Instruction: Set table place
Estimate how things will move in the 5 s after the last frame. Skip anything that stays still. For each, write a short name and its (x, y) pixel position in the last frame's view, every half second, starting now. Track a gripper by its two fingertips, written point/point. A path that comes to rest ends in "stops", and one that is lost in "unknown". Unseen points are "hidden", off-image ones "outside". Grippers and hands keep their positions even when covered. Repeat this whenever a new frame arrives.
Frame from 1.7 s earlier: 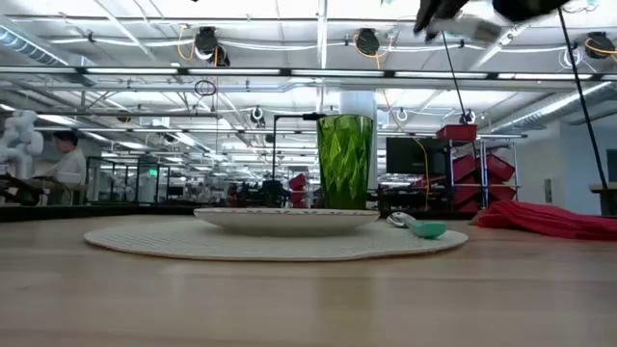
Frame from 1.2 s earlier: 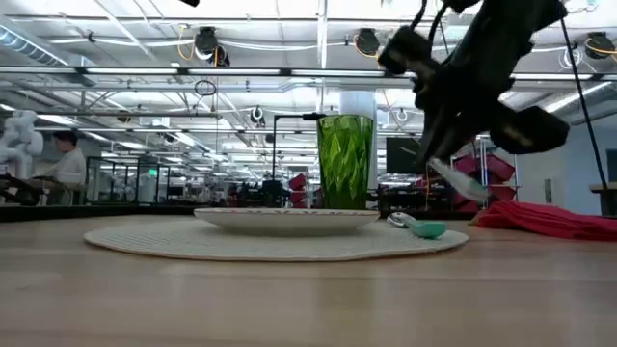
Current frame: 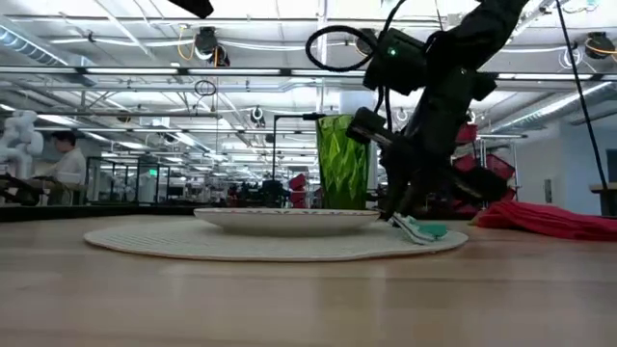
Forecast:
silver table knife: (407, 227) (398, 230) (393, 231) stops
red cloth napkin: (553, 221) (553, 221) (553, 221) (553, 221) (553, 221) (553, 221) (553, 221) (553, 221) (554, 221) (555, 221) (490, 170)
left gripper: (203, 17)/(213, 11) (203, 17)/(213, 11) (203, 17)/(213, 11) (203, 17)/(213, 11) (210, 18)/(221, 10) (226, 20)/(238, 9) (230, 27)/(242, 16) (233, 30)/(244, 19) (234, 30)/(246, 18) (234, 29)/(246, 17) outside
right gripper: (384, 219)/(396, 221) (383, 219)/(399, 225) (386, 190)/(404, 199) (461, 133)/(480, 141) (565, 114)/(588, 120) outside outside (615, 178)/(615, 183) (604, 200)/(608, 204) (588, 227)/(596, 230) outside

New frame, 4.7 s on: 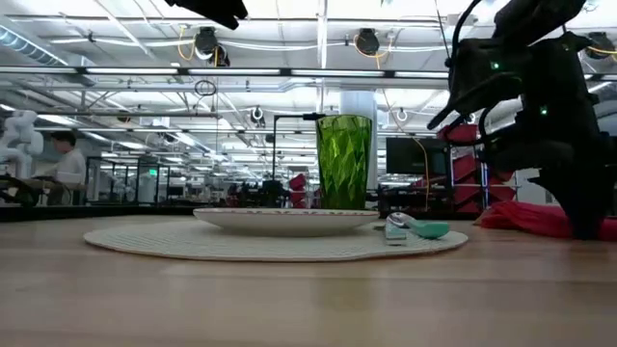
red cloth napkin: (555, 221) (446, 136) (337, 52) (237, 102) (136, 153) (78, 185) (85, 189) (61, 208) (54, 212) stops
left gripper: (234, 29)/(247, 16) outside outside outside outside outside outside outside (129, 49)/(137, 29) (126, 85)/(139, 72) (122, 130)/(142, 126)
right gripper: (581, 238)/(591, 240) outside outside outside outside (130, 103)/(135, 118) (141, 67)/(153, 95) outside outside outside outside

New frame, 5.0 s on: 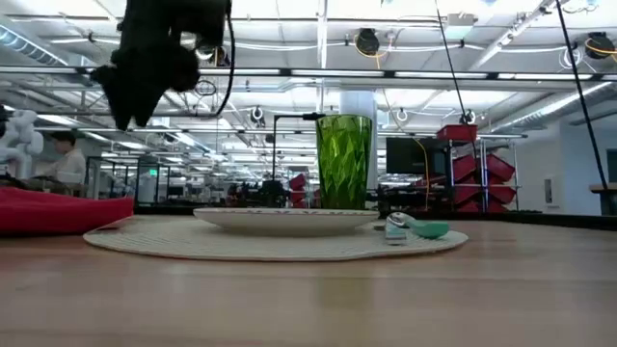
red cloth napkin: (54, 212) (54, 212) (54, 212) (54, 213) (56, 210) (69, 186) (69, 165) (69, 144) (80, 185) (102, 206) (114, 210)
left gripper: (122, 130)/(142, 126) (89, 206)/(102, 202) (98, 212)/(110, 208) (90, 212)/(98, 209) (86, 202)/(92, 200) (106, 143)/(112, 140) (96, 94)/(103, 91) (87, 45)/(94, 42) (119, 134)/(125, 132) (154, 180)/(160, 178) (169, 190)/(174, 188)

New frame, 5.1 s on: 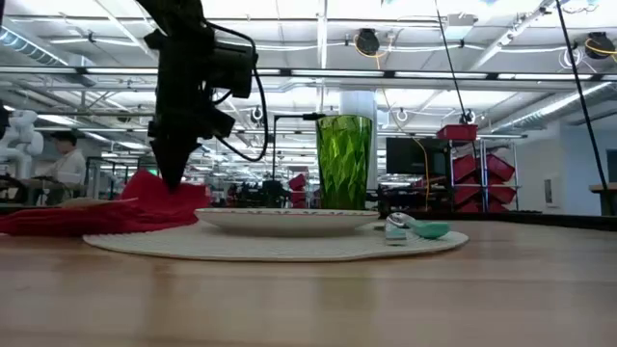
red cloth napkin: (116, 210) (98, 219) (98, 219) (98, 220) (93, 221) stops
left gripper: (171, 191)/(175, 188) (131, 132)/(136, 128) (108, 168)/(116, 165) (86, 205)/(96, 202) (89, 167)/(97, 164) (89, 90)/(97, 88) (105, 89)/(113, 87) (112, 53)/(121, 50) (104, 50)/(114, 47) stops

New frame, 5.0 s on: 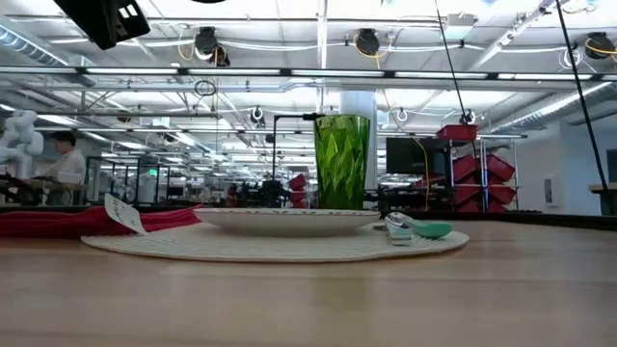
left gripper: (104, 50)/(114, 47) (131, 49)/(139, 46) (193, 10)/(200, 5) outside (234, 5)/(251, 5) outside outside outside outside outside (174, 91)/(179, 83)

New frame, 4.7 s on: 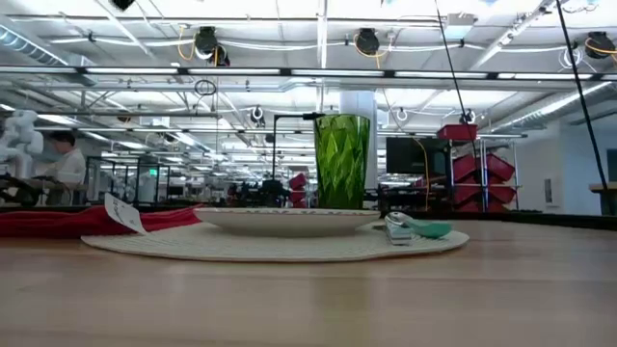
fork with pinkish handle: hidden (172, 84) (156, 124) (133, 153) (118, 170) (106, 180) (94, 190) (99, 190) (102, 190) (98, 197) (96, 207)
left gripper: outside (174, 91)/(179, 83) (157, 131)/(163, 122) (133, 158)/(140, 150) (114, 175)/(122, 167) (102, 186)/(119, 169) (90, 197)/(115, 171) (96, 197)/(121, 171) (100, 198)/(126, 172) (85, 205)/(122, 187) (64, 209)/(106, 195)

